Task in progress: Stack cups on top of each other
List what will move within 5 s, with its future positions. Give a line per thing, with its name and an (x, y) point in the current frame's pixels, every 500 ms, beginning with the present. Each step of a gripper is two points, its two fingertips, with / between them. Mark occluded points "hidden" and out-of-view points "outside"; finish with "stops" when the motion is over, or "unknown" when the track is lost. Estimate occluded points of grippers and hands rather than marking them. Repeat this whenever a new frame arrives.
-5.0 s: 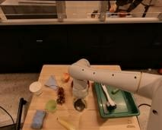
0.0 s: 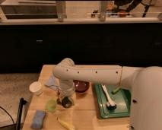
metal cup: (67, 102) (66, 102) (64, 102) (63, 102) (62, 102) (61, 102) (60, 102) (58, 102) (55, 102) (51, 102) (51, 100)
robot's right gripper: (69, 103)/(68, 103) (68, 103)/(67, 103) (67, 103)/(66, 102) (66, 102)/(64, 102) (64, 102)/(63, 102) (63, 103)/(62, 102) (63, 103)/(62, 102) (61, 104)/(60, 104) (57, 104)/(56, 104) (53, 104)/(52, 104) (52, 101)/(51, 101)

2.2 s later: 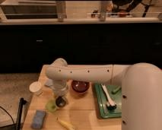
metal cup: (61, 102) (61, 102) (60, 102) (57, 102) (53, 102) (50, 101) (51, 99) (51, 98) (51, 99) (52, 100) (52, 101)
robot's right gripper: (63, 103)/(62, 102) (63, 103)/(62, 102) (62, 103)/(61, 103) (60, 104)/(59, 104) (56, 104)/(54, 104) (52, 103)/(51, 103) (53, 100)/(51, 100) (52, 99)/(51, 99) (52, 100)/(51, 100) (56, 102)/(48, 101) (61, 103)/(43, 100)

